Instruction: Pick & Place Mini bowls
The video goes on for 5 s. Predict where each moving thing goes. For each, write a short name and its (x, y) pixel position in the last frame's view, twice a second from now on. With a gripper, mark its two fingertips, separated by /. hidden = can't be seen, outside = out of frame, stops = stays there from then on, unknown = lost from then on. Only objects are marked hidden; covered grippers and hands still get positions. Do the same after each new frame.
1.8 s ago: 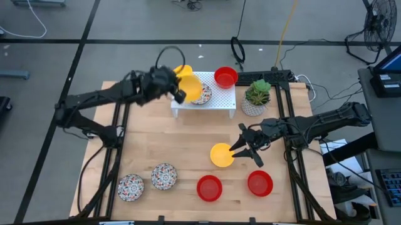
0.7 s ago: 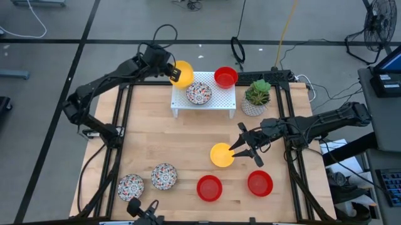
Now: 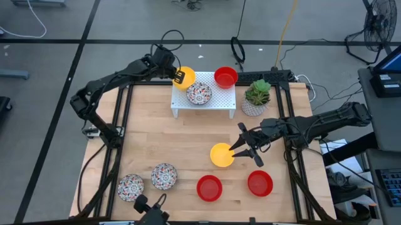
floral patterned mini bowl: (164, 176) (164, 176) (164, 176) (164, 176) (164, 176) (164, 175) (174, 173) (185, 138) (196, 103) (200, 93) (202, 93)
robot's left gripper: (176, 71)/(176, 71) (174, 67)/(178, 69) (175, 115)/(178, 119) (161, 147)/(165, 152) (157, 162)/(163, 169) (159, 165)/(160, 166) (171, 164)/(171, 164) (192, 128)/(192, 128) (189, 85)/(189, 85) (196, 84)/(197, 84) (194, 85)/(195, 85)

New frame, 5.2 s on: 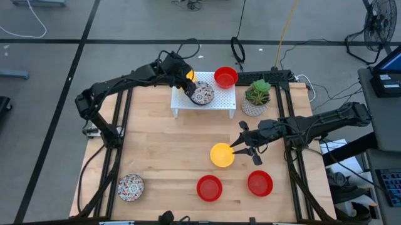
red mini bowl: (260, 183) (260, 183) (260, 183) (259, 183) (258, 183) (258, 183) (241, 141) (229, 87) (228, 72) (227, 73) (226, 76)
robot's left gripper: (194, 83)/(195, 85) (192, 82)/(196, 86) (194, 108)/(196, 114) (195, 111)/(197, 118) (195, 110)/(197, 117) (192, 111)/(195, 119) (187, 113)/(189, 120) (178, 111)/(181, 119) (176, 111)/(179, 120) (176, 112)/(179, 120) (176, 115)/(179, 124)
robot's right gripper: (232, 152)/(230, 146) (232, 149)/(231, 143) (246, 164)/(246, 159) (256, 173)/(255, 168) (257, 174)/(257, 172) (251, 172)/(251, 171) (239, 129)/(239, 129) (236, 75)/(236, 75) (232, 65)/(232, 65) (235, 66)/(235, 66) (233, 68)/(233, 68)

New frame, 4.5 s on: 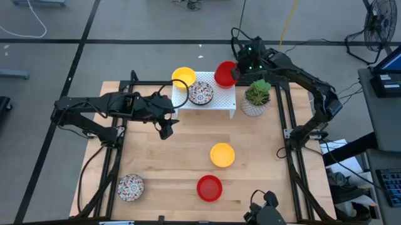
floral patterned mini bowl: (130, 187) (130, 187) (130, 187) (130, 187) (130, 187) (130, 187) (128, 185) (126, 183) (126, 178) (147, 156) (174, 139)
robot's left gripper: (176, 112)/(179, 120) (176, 115)/(179, 124) (176, 118)/(179, 127) (176, 119)/(179, 127) (163, 129)/(167, 136) (142, 169)/(148, 174) (140, 186)/(147, 189) (135, 188)/(143, 191) (138, 187)/(138, 187) (155, 166)/(156, 167) (176, 150)/(176, 151)
robot's right gripper: (235, 66)/(235, 66) (233, 68)/(233, 68) (232, 70)/(232, 70) (231, 70)/(233, 68) (236, 64)/(239, 61) (233, 80)/(235, 75) (229, 87)/(230, 83) (229, 88)/(230, 83) (229, 88)/(231, 84) (226, 97)/(227, 92) (225, 104)/(225, 98)

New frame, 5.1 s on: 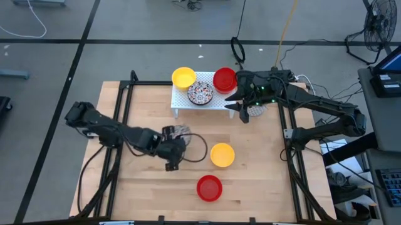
floral patterned mini bowl: (179, 136) (188, 116) (197, 97) (200, 90) stops
yellow mini bowl: (222, 155) (222, 155) (222, 155) (222, 155) (222, 155) (222, 155) (222, 155) (221, 154) (213, 148) (195, 113) (184, 79)
robot's left gripper: (181, 148)/(181, 148) (199, 114)/(199, 115) (201, 97)/(201, 97) (203, 97)/(203, 99) (202, 95)/(204, 102) (206, 135)/(205, 145) (214, 150)/(211, 157) (215, 158)/(212, 163) (209, 159)/(208, 159) (197, 129)/(197, 129) (186, 85)/(187, 85)
robot's right gripper: (225, 104)/(225, 99) (233, 109)/(234, 104) (239, 109)/(239, 104) (236, 114)/(236, 109) (236, 117)/(237, 111) (236, 136)/(235, 130) (237, 145)/(235, 139) (237, 146)/(236, 140) (238, 146)/(236, 140) (233, 148)/(231, 142) (231, 149)/(230, 143)

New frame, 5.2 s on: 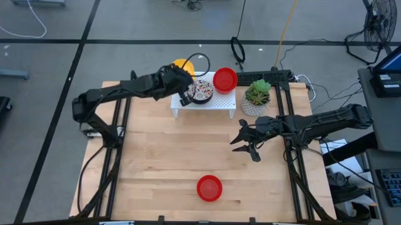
red mini bowl: (209, 188) (209, 188) (209, 188) (209, 188) (209, 188) (209, 188) (209, 185) (210, 180) (218, 157) (226, 116) (227, 81)
robot's left gripper: (189, 82)/(189, 82) (189, 81)/(189, 81) (188, 79)/(189, 82) (190, 79)/(195, 87) (196, 115)/(198, 123) (195, 130)/(197, 138) (194, 138)/(195, 146) (193, 140)/(195, 148) (193, 140)/(194, 148) (194, 132)/(194, 140) (183, 116)/(185, 124)
robot's right gripper: (231, 149)/(230, 143) (232, 149)/(230, 143) (232, 149)/(230, 143) (233, 155)/(231, 149) (232, 181)/(228, 175) (224, 195)/(220, 190) (218, 201)/(214, 195) (215, 191)/(214, 189) (219, 179)/(219, 179) (227, 120)/(227, 120) (222, 83)/(222, 83)

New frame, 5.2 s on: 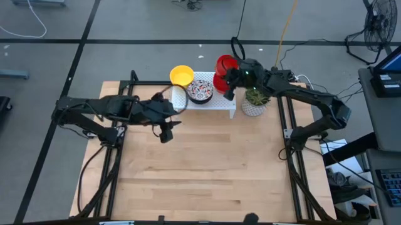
red mini bowl: (227, 67) (226, 69) (227, 76) (225, 81) stops
robot's left gripper: (179, 113)/(182, 121) (175, 112)/(177, 120) (175, 112)/(177, 120) (175, 113)/(177, 120) (168, 115)/(169, 123) (142, 104)/(145, 111) (140, 108)/(143, 114) (141, 110)/(145, 115) (146, 109)/(149, 113) (153, 120)/(155, 125) (155, 123)/(157, 128)
robot's right gripper: (220, 75)/(220, 75) (218, 77)/(218, 77) (220, 85)/(220, 85) (220, 86)/(221, 84) (223, 83)/(226, 76) (244, 97)/(246, 90) (248, 108)/(250, 102) (248, 116)/(249, 110) (248, 118)/(249, 112) (246, 120)/(247, 115) (247, 114)/(250, 109)

